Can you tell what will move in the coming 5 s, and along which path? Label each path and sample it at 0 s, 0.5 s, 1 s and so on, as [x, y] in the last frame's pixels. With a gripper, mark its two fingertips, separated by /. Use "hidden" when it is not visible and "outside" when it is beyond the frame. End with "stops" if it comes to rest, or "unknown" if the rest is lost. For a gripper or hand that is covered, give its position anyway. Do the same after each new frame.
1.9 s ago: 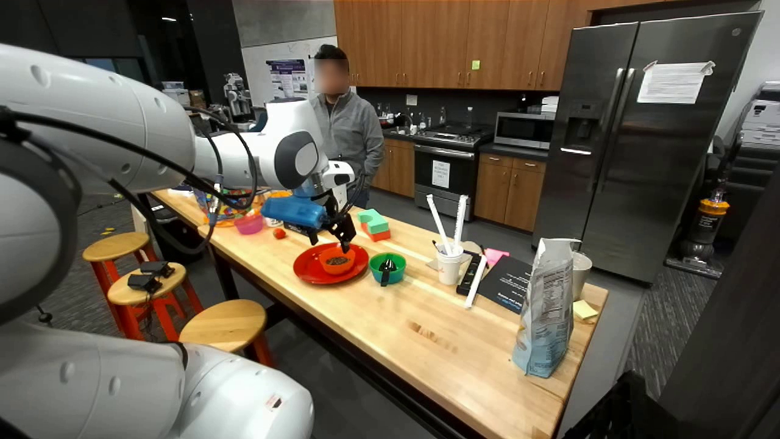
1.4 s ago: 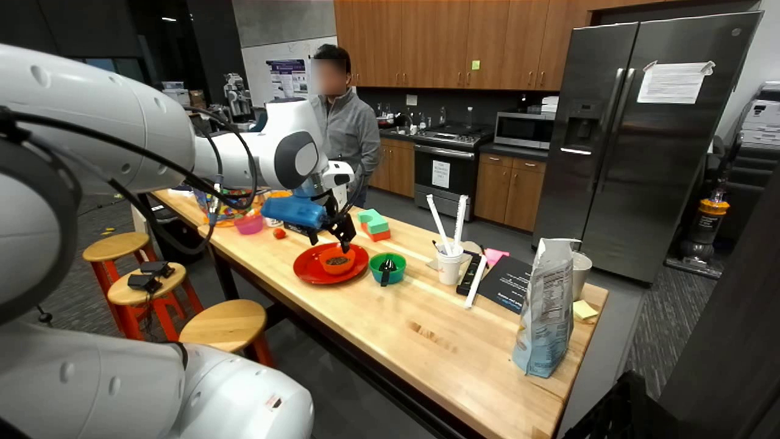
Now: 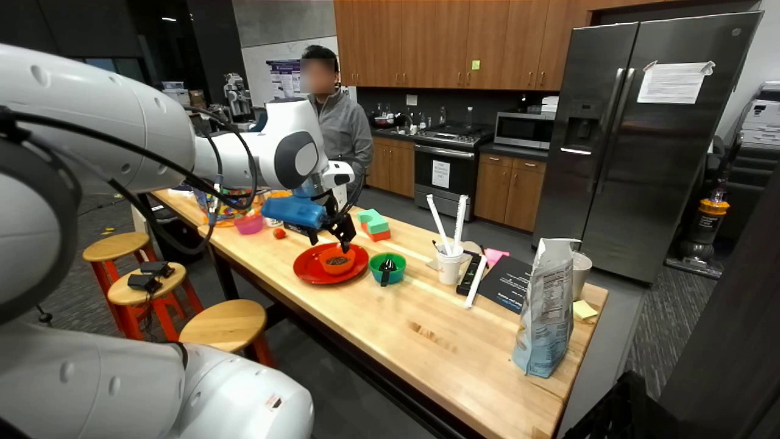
gripper: [347, 252]/[317, 245] [347, 252]/[317, 245] [347, 250]/[317, 244] [345, 239]/[316, 237] [352, 239]/[325, 238] [356, 242]/[330, 241] [357, 249]/[332, 249] [356, 253]/[330, 254] [355, 253]/[330, 253] [380, 253]/[353, 253] [399, 252]/[370, 254]

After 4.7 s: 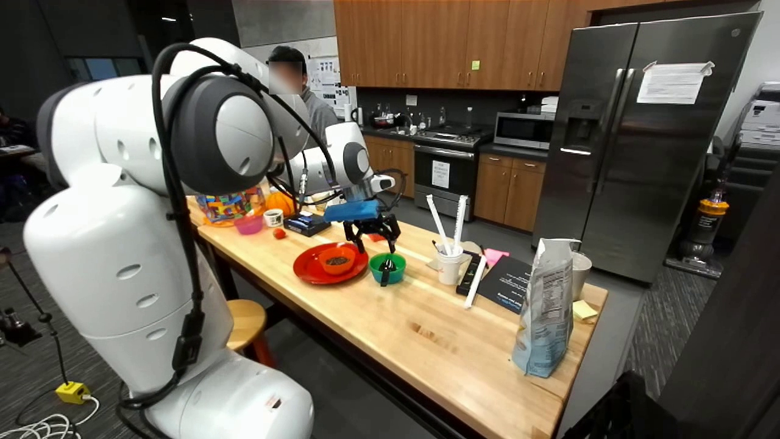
gripper: [393, 253]/[365, 254] [400, 250]/[370, 252] [402, 255]/[371, 258] [402, 255]/[371, 259] [398, 256]/[367, 257] [397, 256]/[367, 257] [397, 266]/[367, 266] [397, 280]/[367, 280] [398, 284]/[368, 283] [397, 289]/[368, 287] [390, 292]/[377, 292]

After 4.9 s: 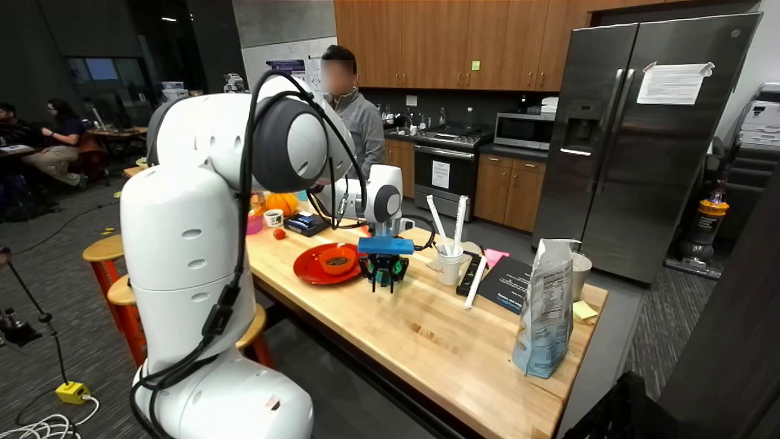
black-handled spoon: [386, 271] [385, 271] [387, 266] [384, 259] [372, 249] [361, 242] [353, 247] [345, 254] [339, 256] stops
gripper: [392, 292]/[375, 291] [387, 292]/[380, 292] [394, 286]/[386, 287] [393, 273]/[385, 275] [384, 262]/[376, 265] [366, 257]/[358, 259] [356, 258]/[349, 259] [347, 271]/[340, 272] [335, 284]/[328, 285] [336, 266]/[329, 268] [346, 265]/[338, 266]

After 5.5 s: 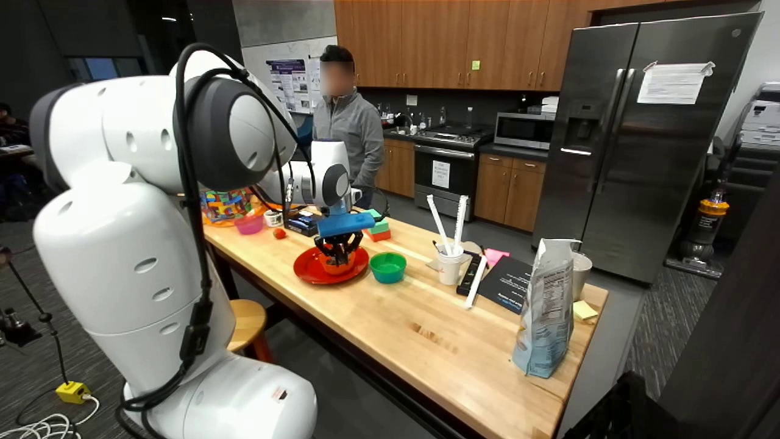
black-handled spoon: [341, 254] [345, 260] [341, 261] [333, 259] [325, 256] [328, 260] [345, 272] [346, 265] stops
gripper: [346, 264]/[339, 266] [347, 270]/[340, 271] [345, 271]/[337, 272] [335, 271]/[327, 271] [322, 267]/[315, 266] [323, 272]/[316, 270] [347, 292]/[340, 289] [340, 282]/[334, 280] [342, 276]/[335, 275] stops

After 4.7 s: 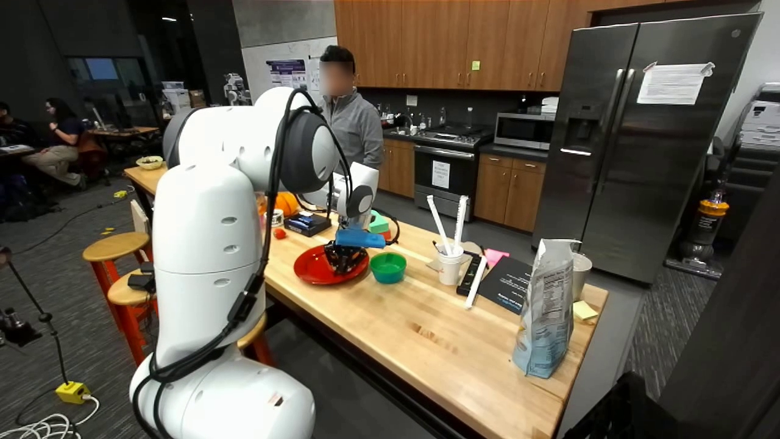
black-handled spoon: [341, 261] [345, 261] [349, 259] [351, 257] stops
gripper: [343, 277]/[336, 276] [348, 277]/[341, 277] [354, 276]/[347, 277] [357, 272]/[351, 274] [371, 265]/[365, 268] [370, 260]/[364, 265] [372, 257]/[367, 262] [372, 258]/[367, 263] [369, 260]/[364, 264] [362, 264]/[357, 268] [360, 267]/[354, 269]

